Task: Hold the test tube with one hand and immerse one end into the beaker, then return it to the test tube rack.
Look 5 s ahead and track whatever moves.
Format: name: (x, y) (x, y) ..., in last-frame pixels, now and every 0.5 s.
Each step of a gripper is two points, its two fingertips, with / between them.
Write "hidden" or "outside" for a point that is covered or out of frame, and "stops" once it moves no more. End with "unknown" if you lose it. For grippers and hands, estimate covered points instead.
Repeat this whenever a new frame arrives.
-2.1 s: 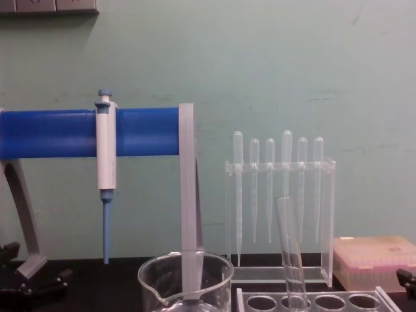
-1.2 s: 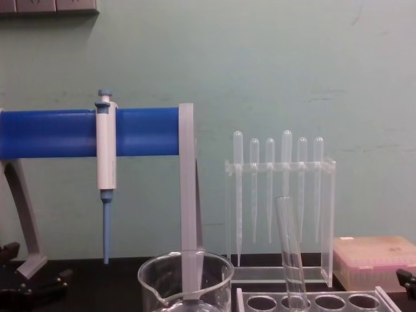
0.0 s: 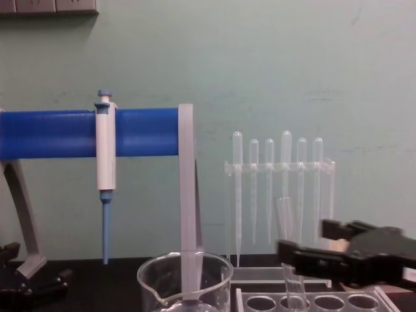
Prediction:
glass test tube: (292, 269) (292, 269) (293, 266) (298, 249) (301, 219) (302, 198) stops
right gripper: (281, 251)/(324, 229) (252, 247)/(288, 233) (256, 243)/(278, 234) (268, 214)/(283, 209) (272, 177)/(287, 173) (273, 153)/(289, 150) stops

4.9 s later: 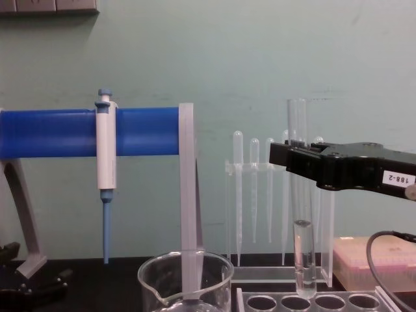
glass test tube: (302, 198) (302, 198) (302, 198) (265, 205) (218, 214) (190, 227) (189, 246) (189, 253) stops
right gripper: (273, 153)/(289, 150) (273, 153)/(289, 150) (273, 153)/(289, 150) (237, 162)/(253, 158) (193, 172)/(209, 169) (166, 188)/(182, 184) (165, 212)/(182, 207) (165, 222)/(182, 216) stops

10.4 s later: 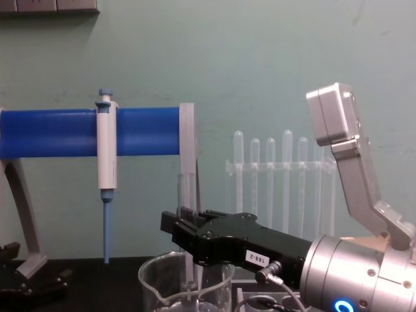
glass test tube: (189, 253) (189, 253) (189, 253) (189, 253) (189, 253) (189, 253) (189, 253) (189, 253) (189, 253) (217, 224) (253, 187)
right gripper: (165, 222)/(182, 216) (165, 222)/(182, 216) (165, 222)/(182, 216) (165, 222)/(182, 216) (165, 222)/(182, 216) (165, 222)/(182, 216) (165, 222)/(182, 216) (165, 222)/(182, 216) (165, 222)/(182, 216) (193, 188)/(209, 184) (227, 147)/(244, 142)

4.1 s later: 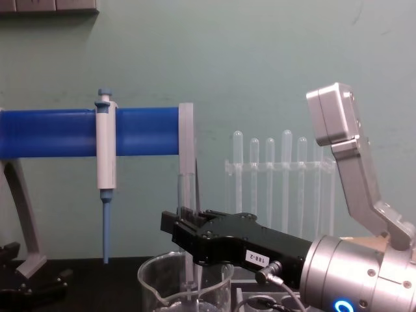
glass test tube: (189, 253) (224, 217) (260, 180) (300, 170) (307, 212) (300, 231) (298, 245) (296, 259) (292, 269) (284, 272) (281, 273)
right gripper: (165, 222)/(182, 216) (199, 180)/(216, 175) (234, 139)/(251, 134) (273, 124)/(290, 120) (282, 167)/(298, 162) (274, 190)/(290, 185) (274, 214)/(291, 206) (273, 237)/(293, 227) (304, 257)/(321, 243) (383, 272)/(389, 253) (403, 286)/(415, 263)

